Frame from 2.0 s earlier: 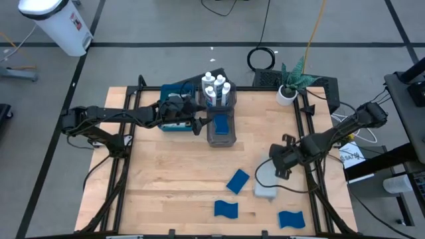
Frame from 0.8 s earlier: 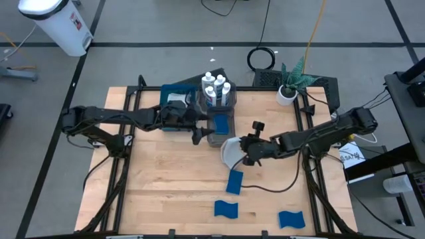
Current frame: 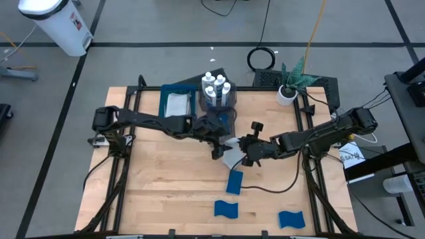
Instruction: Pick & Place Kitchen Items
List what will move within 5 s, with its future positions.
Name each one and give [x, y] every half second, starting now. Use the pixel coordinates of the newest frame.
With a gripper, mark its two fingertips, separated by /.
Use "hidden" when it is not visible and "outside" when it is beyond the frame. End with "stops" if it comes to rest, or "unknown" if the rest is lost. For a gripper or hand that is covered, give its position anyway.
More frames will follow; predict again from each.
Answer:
white folded cloth: [232, 153] [232, 153] [229, 153] [211, 148] [192, 135] [185, 103] [179, 80] [179, 92] [179, 101] [177, 107] [176, 109]
robot's left gripper: [230, 133]/[232, 147] [231, 134]/[233, 146] [230, 140]/[230, 141] [214, 138]/[214, 139] [193, 131]/[193, 132] [180, 101]/[180, 101] [176, 72]/[176, 72] [179, 89]/[179, 90] [174, 104]/[174, 105] [173, 116]/[173, 117] [168, 114]/[169, 117]
robot's right gripper: [237, 138]/[237, 138] [237, 138]/[237, 138] [237, 140]/[237, 139] [242, 153]/[242, 152] [243, 150]/[243, 149] stops

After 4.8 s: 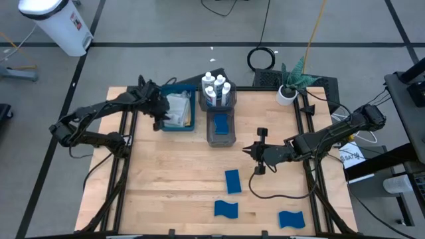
blue wavy sponge: [292, 220] [292, 220] [292, 220] [292, 220] [292, 220] [292, 220] [292, 220] [292, 220] [292, 220] [292, 220] [286, 211]
robot's left gripper: [169, 116]/[169, 119] [169, 107]/[172, 113] [171, 93]/[177, 99] [175, 91]/[177, 97] [173, 114]/[174, 125] [162, 116]/[165, 126] stops
robot's right gripper: [243, 148]/[243, 148] [243, 148]/[243, 148] [243, 148]/[243, 148] [244, 148]/[244, 148] [243, 148]/[243, 148] [244, 149]/[244, 149] [242, 149]/[242, 149] [239, 166]/[239, 166] [280, 224]/[279, 223] outside/[289, 225] [295, 225]/[289, 212]

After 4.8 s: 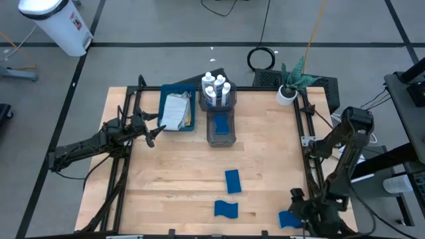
blue wavy sponge: [292, 220] [278, 198] [264, 176] [263, 172] [262, 169] [249, 154] [235, 139] [227, 133] [223, 133] [219, 136] [218, 137]
robot's right gripper: [296, 230]/[289, 216] [285, 210]/[281, 198] [261, 178]/[261, 167] [261, 185]/[260, 169] [260, 175]/[261, 165] [261, 163]/[261, 162] [238, 141]/[238, 140] [225, 124]/[225, 123] [221, 127]/[223, 125] [220, 129]/[224, 122] [225, 147]/[226, 136]

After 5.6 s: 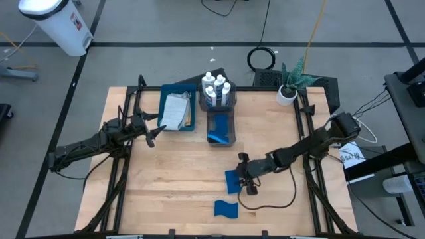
blue rectangular sponge: [233, 181] [241, 174] [246, 169] [246, 169] [246, 169] [241, 163] [234, 153] [228, 143] [227, 142] [234, 145] [241, 147]
robot's right gripper: [232, 182]/[230, 176] [241, 176]/[241, 175] [246, 160]/[247, 157] [243, 166]/[244, 155] [243, 164]/[243, 158] [242, 159]/[242, 159] [235, 142]/[235, 142] [231, 133]/[231, 133] [229, 134]/[229, 134] [232, 137]/[232, 137] [246, 135]/[246, 135]

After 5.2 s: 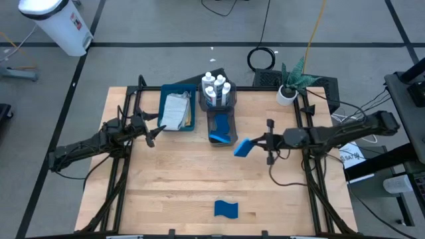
blue rectangular sponge: [244, 147] [248, 152] [252, 157] [254, 158] [254, 154] [253, 145] [252, 140] [248, 139] [246, 140] [245, 139] [243, 132]
robot's right gripper: [250, 140]/[250, 140] [256, 144]/[256, 144] [261, 149]/[261, 149] [265, 151]/[265, 151] [264, 145]/[264, 145] [265, 136]/[265, 136] [265, 133]/[265, 133] [259, 133]/[259, 133] [256, 135]/[256, 135] [256, 134]/[256, 134] [254, 127]/[254, 127]

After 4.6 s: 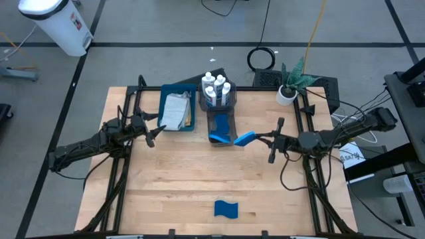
blue wavy sponge: [220, 137] [220, 137] [220, 137] [220, 137] [220, 137] [220, 137] [220, 137] [219, 142] [219, 143] [219, 143] [221, 153]
blue rectangular sponge: [245, 139] [242, 130] [237, 128] [231, 127] [226, 125] [225, 127] [225, 129] [224, 134] [224, 135] [224, 135] [224, 140]
gray translucent container: [222, 127] [222, 127] [222, 127] [222, 127] [222, 127] [222, 127] [222, 127] [221, 129] [221, 130] [221, 130] [222, 138]
blue wavy sponge: [222, 124] [222, 124] [222, 124] [222, 124] [222, 124] [222, 124] [222, 124] [221, 127] [220, 128] [220, 128] [221, 136]
robot's right gripper: [256, 133]/[256, 133] [253, 125]/[253, 125] [246, 124]/[246, 124] [239, 120]/[239, 120] [232, 116]/[232, 116] [227, 120]/[227, 120] [227, 121]/[227, 121] [227, 128]/[227, 128] stops

